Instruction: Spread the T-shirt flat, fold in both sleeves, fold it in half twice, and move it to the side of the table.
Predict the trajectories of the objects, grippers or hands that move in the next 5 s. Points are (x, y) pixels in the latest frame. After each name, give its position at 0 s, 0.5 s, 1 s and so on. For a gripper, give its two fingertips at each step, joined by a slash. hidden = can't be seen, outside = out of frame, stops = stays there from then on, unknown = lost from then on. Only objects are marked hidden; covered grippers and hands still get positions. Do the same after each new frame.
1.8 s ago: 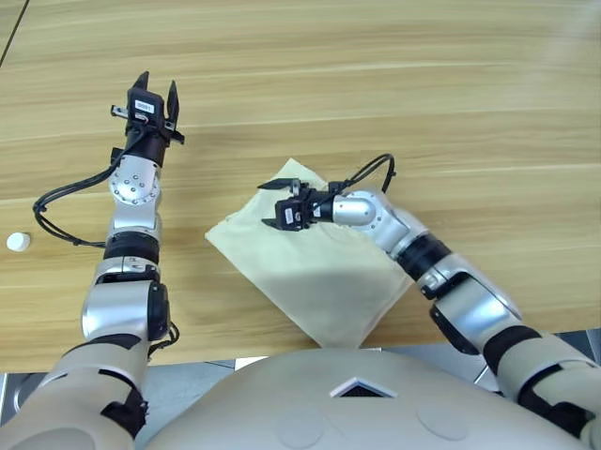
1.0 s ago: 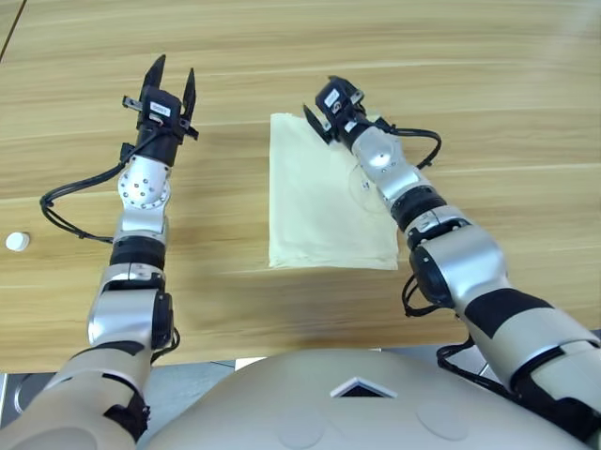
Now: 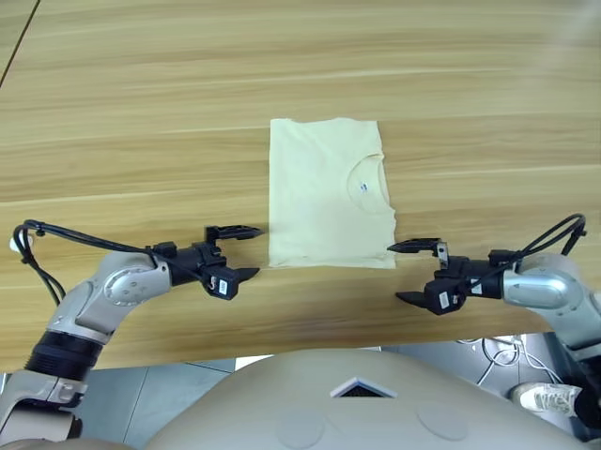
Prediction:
pale yellow T-shirt: (331, 193) (331, 193) (331, 193) (331, 193) (332, 206) (334, 225) (333, 226) (332, 212) (335, 201) (343, 192) (345, 190)
left gripper: (264, 232)/(260, 269) (276, 231)/(270, 268) (281, 237)/(274, 268) (280, 252)/(277, 267) (278, 270)/(276, 276) (273, 265)/(270, 271) (267, 214)/(266, 219) (266, 174)/(266, 179) (272, 160)/(274, 167) (248, 104)/(270, 125) (268, 139)/(289, 184)
right gripper: (395, 294)/(387, 248) (384, 270)/(378, 233) (383, 262)/(378, 242) (384, 260)/(379, 250) (387, 272)/(381, 262) (395, 277)/(387, 265) (401, 239)/(395, 227) (390, 197)/(387, 187) (382, 184)/(383, 169) (389, 145)/(417, 120) (331, 155)/(361, 110)

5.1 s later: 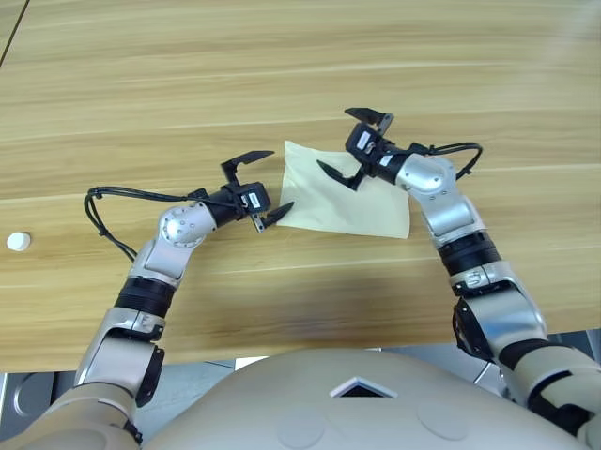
pale yellow T-shirt: (345, 190) (346, 188) (342, 182) (340, 181) (340, 181) (341, 180) (342, 179) (343, 178) (341, 175) (414, 156) (518, 172)
left gripper: (274, 152)/(294, 202) (281, 144)/(289, 193) (277, 151)/(285, 198) (257, 181)/(269, 231) (257, 158)/(277, 210) (275, 152)/(289, 202) (289, 160)/(293, 207) (288, 160)/(292, 208) (242, 112)/(275, 166) (202, 79)/(257, 132) (171, 103)/(226, 130)
right gripper: (316, 160)/(345, 111) (287, 170)/(307, 120) (312, 137)/(345, 93) (309, 121)/(344, 77) (291, 153)/(316, 103) (285, 161)/(307, 110) (290, 147)/(314, 98) (301, 119)/(335, 76) (310, 145)/(337, 103) (392, 149)/(433, 117) (503, 153)/(559, 141)

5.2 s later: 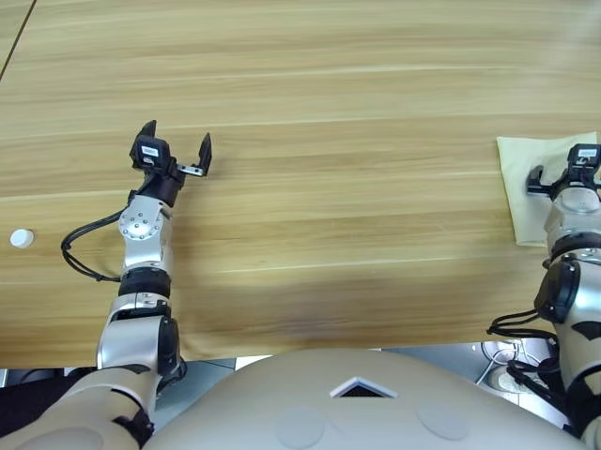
pale yellow T-shirt: (554, 190) (554, 186) hidden hidden hidden hidden hidden hidden hidden (429, 49) (339, 124)
left gripper: (155, 120)/(208, 132) (152, 105)/(201, 102) (140, 121)/(190, 113) (135, 131)/(185, 121) (141, 132)/(191, 125) (146, 133)/(195, 127) (148, 133)/(198, 127) (149, 132)/(197, 127) (147, 132)/(196, 127) (146, 132)/(195, 126) (142, 131)/(192, 122)
right gripper: (542, 166)/(597, 163) (482, 0)/(575, 0) (422, 71)/(490, 62) (389, 115)/(443, 103) (396, 118)/(450, 112) (414, 118)/(468, 120) (439, 120)/(491, 129) (454, 125)/(505, 136) (453, 126)/(504, 136) stops

